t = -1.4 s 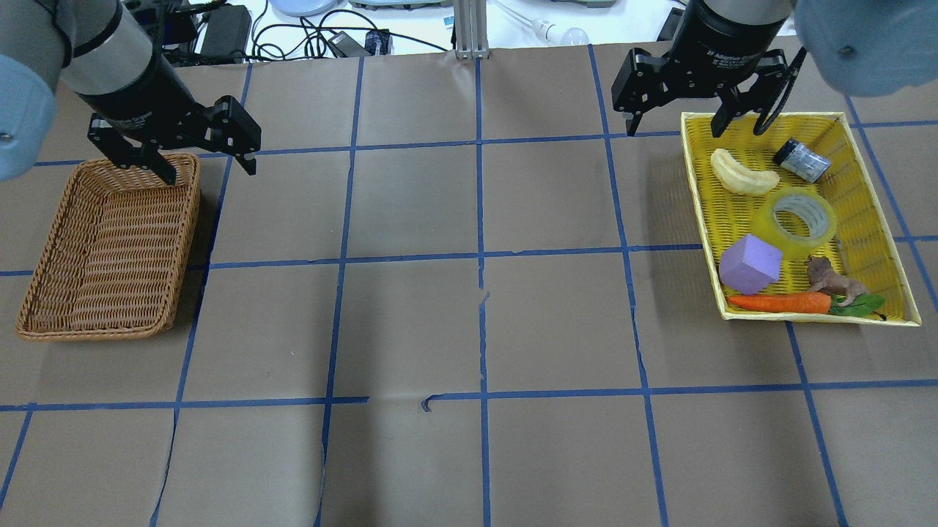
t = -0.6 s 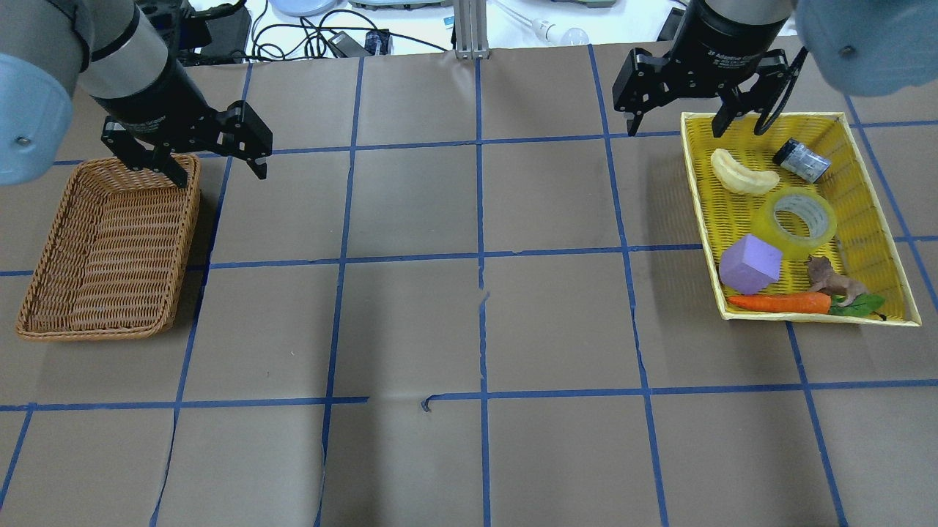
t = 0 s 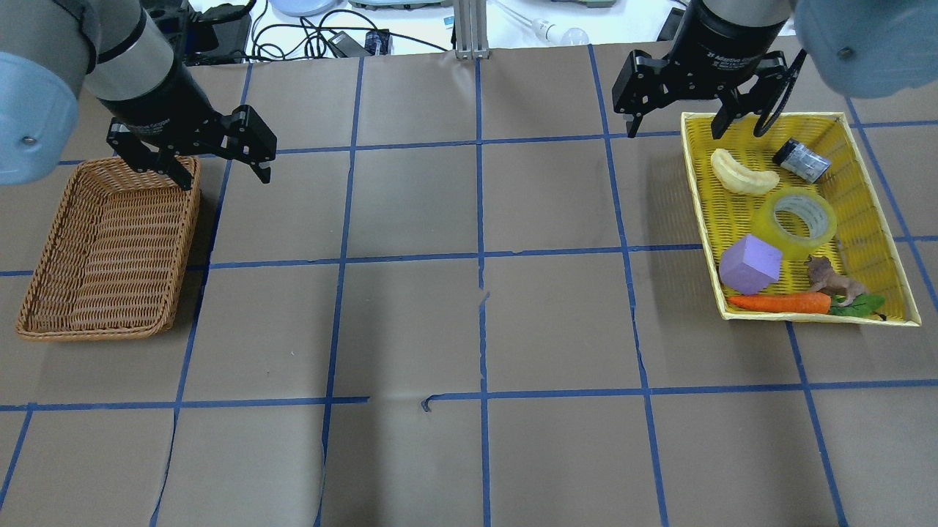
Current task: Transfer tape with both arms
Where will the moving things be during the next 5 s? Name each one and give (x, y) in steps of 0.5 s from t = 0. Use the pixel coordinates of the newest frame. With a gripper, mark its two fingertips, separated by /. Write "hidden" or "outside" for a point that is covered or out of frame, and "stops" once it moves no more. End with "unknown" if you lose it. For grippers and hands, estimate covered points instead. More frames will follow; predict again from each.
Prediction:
robot's left gripper: (191, 184)/(264, 176) (215, 183)/(288, 179) stops
robot's right gripper: (633, 131)/(711, 132) (633, 131)/(711, 133) (633, 131)/(711, 132) (634, 129)/(712, 130) (637, 116)/(715, 118) (637, 117)/(713, 117) (663, 120)/(738, 111) (713, 151)/(782, 140) (794, 170)/(850, 153) (823, 188)/(861, 161) (815, 209)/(849, 185)

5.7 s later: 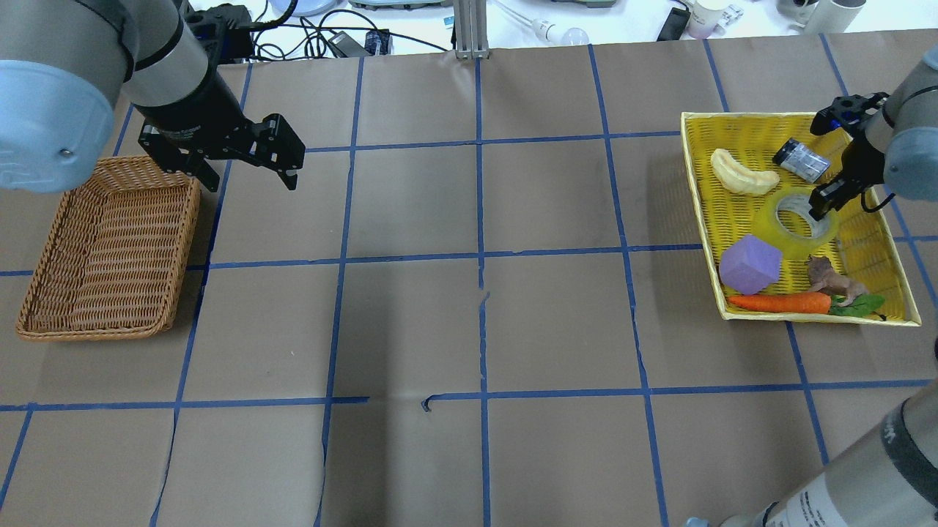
yellow tape roll: (796, 222) (794, 214) (782, 187) (648, 153) (553, 187) (480, 223) (477, 237) stops
robot's left gripper: (219, 186)/(291, 182) (219, 186)/(291, 182) (219, 185)/(291, 182) (218, 185)/(290, 181) (217, 185)/(289, 182) (217, 186)/(288, 183) (223, 193)/(293, 190) (222, 193)/(293, 190) (225, 185)/(296, 180) (291, 182)/(358, 175) (399, 194)/(457, 187)
robot's right gripper: (815, 213)/(837, 202) (817, 202)/(827, 198) (793, 158)/(804, 154) (671, 142)/(684, 139) (553, 183)/(566, 183) (504, 220)/(516, 220) (499, 236)/(511, 236) (491, 236)/(520, 235) (484, 185)/(542, 186) (580, 158)/(654, 160) (628, 160)/(708, 162)

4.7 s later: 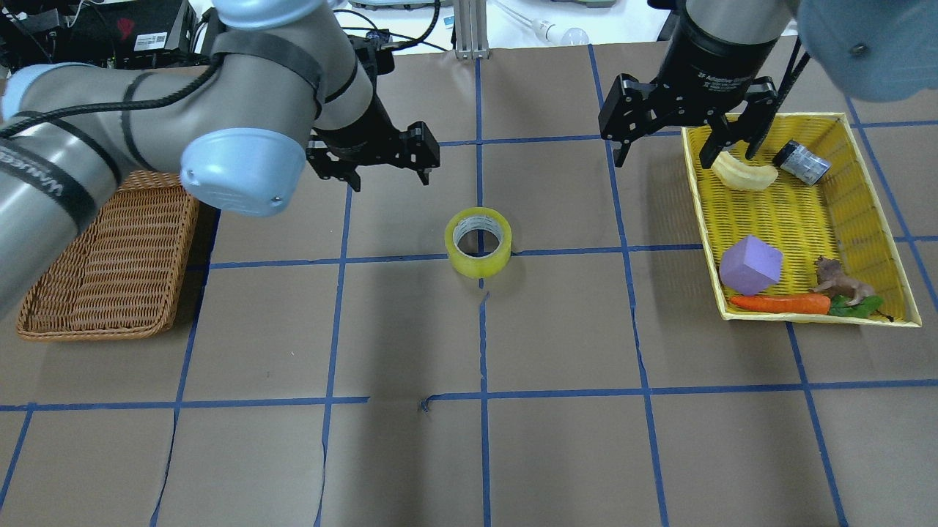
yellow tape roll: (478, 243) (478, 243) (478, 243) (477, 243) (451, 234) (387, 209) (269, 207) (130, 214) (112, 233) (118, 252) (122, 262)
robot's left gripper: (352, 183)/(415, 175) (418, 212)/(473, 206) (423, 238)/(473, 235) (430, 239)/(468, 237) (433, 235)/(444, 235) (345, 203)/(357, 203) (218, 188)/(230, 189) (99, 209)/(112, 211) (72, 244)/(83, 246) (74, 252)/(103, 256) (35, 202)/(90, 207)
robot's right gripper: (618, 160)/(698, 162) (628, 159)/(709, 161) (625, 161)/(705, 163) (623, 160)/(704, 163) (626, 158)/(706, 160) (634, 145)/(716, 146) stops

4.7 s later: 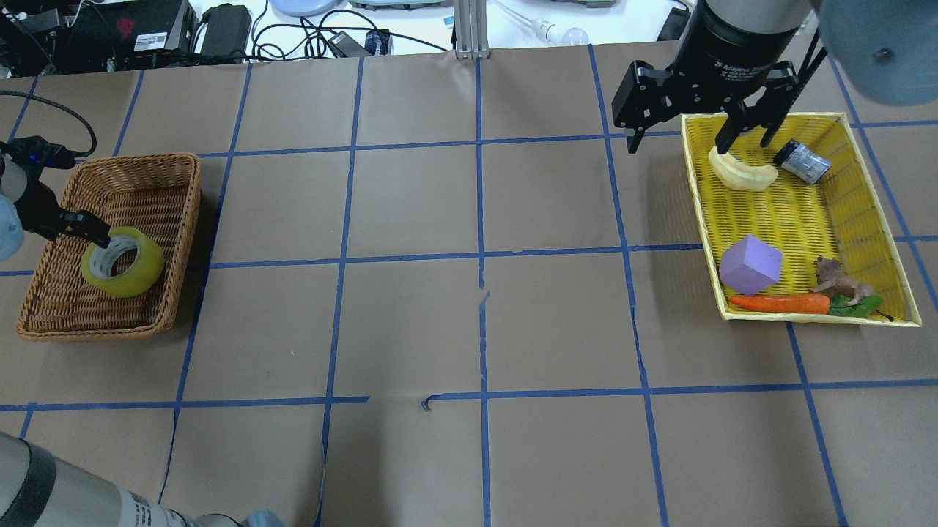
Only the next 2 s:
robot's left gripper: (43, 230)/(95, 236) (56, 185)/(113, 188) (132, 173)/(196, 169) (215, 187)/(283, 182) (255, 190)/(325, 186)

